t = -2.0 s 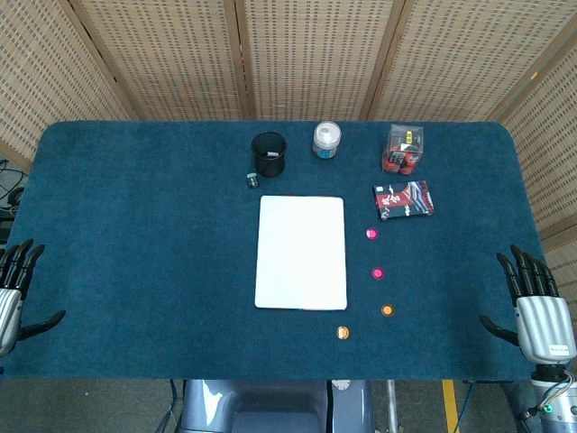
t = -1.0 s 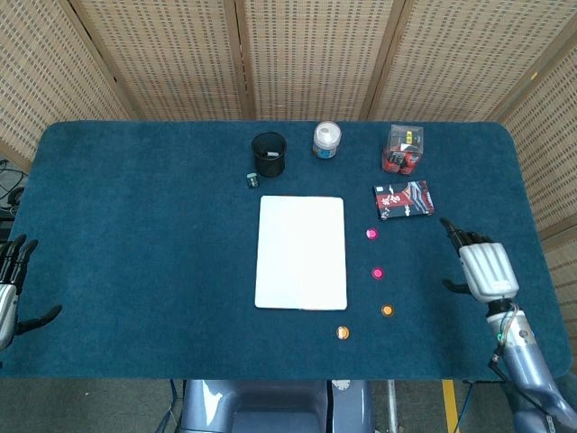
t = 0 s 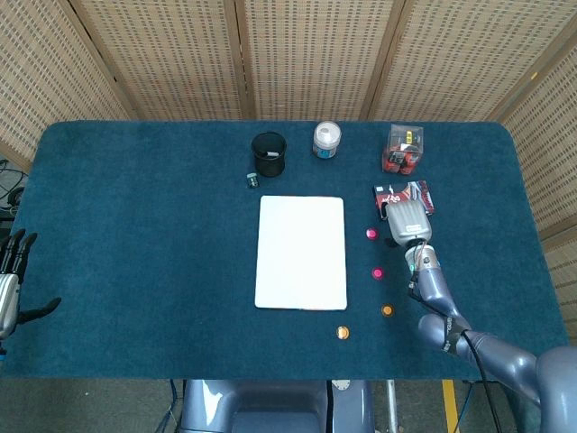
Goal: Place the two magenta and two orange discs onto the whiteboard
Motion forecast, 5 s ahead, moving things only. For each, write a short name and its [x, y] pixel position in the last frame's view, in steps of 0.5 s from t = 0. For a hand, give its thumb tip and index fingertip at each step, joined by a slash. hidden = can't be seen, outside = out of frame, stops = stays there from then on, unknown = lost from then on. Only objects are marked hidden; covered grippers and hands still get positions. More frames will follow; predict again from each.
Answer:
magenta disc: [371, 234] [371, 234] [371, 234] [371, 234] [372, 236] [352, 233] [292, 254] [286, 260] stops
right hand: [386, 241]/[382, 208] [374, 242]/[371, 215] [371, 242]/[368, 225] [371, 241]/[369, 226] [374, 243]/[371, 230] [353, 241]/[351, 226] [294, 262]/[289, 247] [309, 272]/[299, 241] [356, 278]/[350, 250] [382, 285]/[378, 262] [380, 282]/[375, 264]

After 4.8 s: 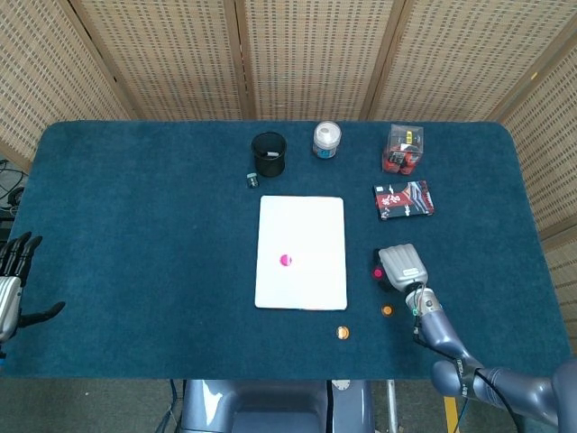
magenta disc: [378, 272] [378, 272] [360, 263] [340, 254] [325, 252] stops
orange disc: [387, 310] [387, 310] hidden hidden [387, 310] hidden [387, 310] [387, 310] [387, 310] [387, 311] [373, 301]
right hand: [380, 282]/[377, 262] [379, 281]/[373, 265] [359, 271]/[355, 256] [337, 262]/[333, 242] [329, 270]/[321, 237] [360, 294]/[353, 270] [387, 312]/[382, 291] [390, 319]/[385, 301] [389, 319]/[384, 302] [389, 318]/[385, 304] [375, 308]/[370, 294]

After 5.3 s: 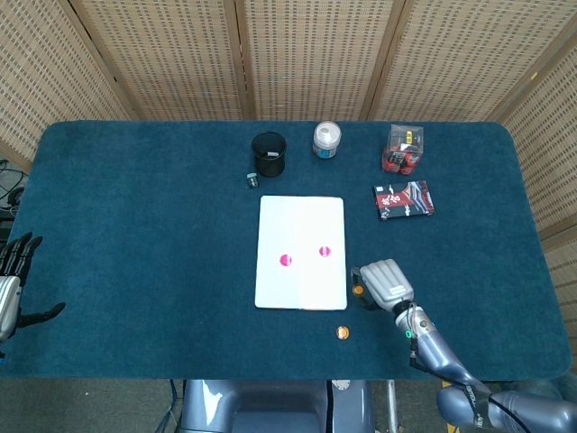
orange disc: [358, 290] [323, 274] [325, 272] [325, 272] [325, 272] [325, 272] [325, 272] [325, 272] [325, 272] hidden hidden
orange disc: [343, 333] [343, 333] [343, 333] [343, 333] [343, 333] [343, 333] [343, 333] [337, 325] [327, 310] [297, 290] [294, 281]
right hand: [361, 298]/[355, 282] [324, 282]/[320, 266] [333, 289]/[325, 268] [358, 324]/[348, 302] [352, 347]/[341, 326] [348, 344]/[339, 325] [346, 342]/[339, 326] [339, 332]/[333, 318] [329, 318]/[323, 303] [298, 299]/[293, 283] [296, 289]/[291, 274]

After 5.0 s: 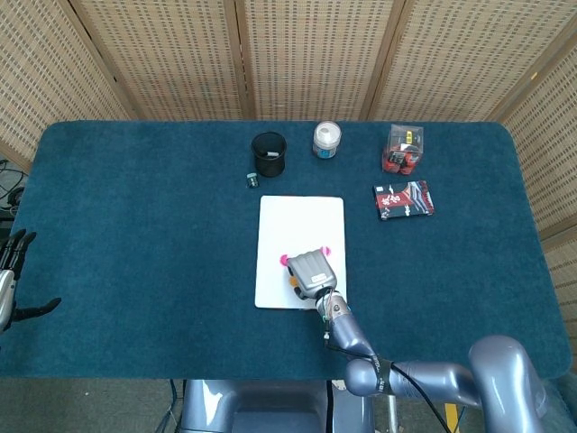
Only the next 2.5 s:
right hand: [296, 289]/[291, 274] [295, 288]/[291, 274] [293, 289]/[289, 275] [291, 289]/[287, 275] [289, 289]/[283, 270] [284, 288]/[273, 259]

